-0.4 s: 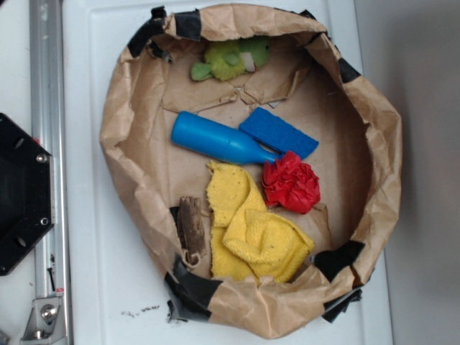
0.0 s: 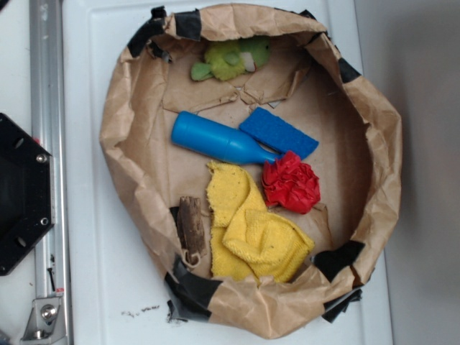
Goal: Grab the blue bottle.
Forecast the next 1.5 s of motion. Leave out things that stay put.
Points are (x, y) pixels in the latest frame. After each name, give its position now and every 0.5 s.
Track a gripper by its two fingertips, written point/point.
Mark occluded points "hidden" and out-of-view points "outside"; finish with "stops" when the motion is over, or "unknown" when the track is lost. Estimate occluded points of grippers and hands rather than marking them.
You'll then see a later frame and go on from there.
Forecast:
black robot gripper: outside (164, 157)/(180, 78) (191, 170)/(207, 90) (217, 175)/(230, 111)

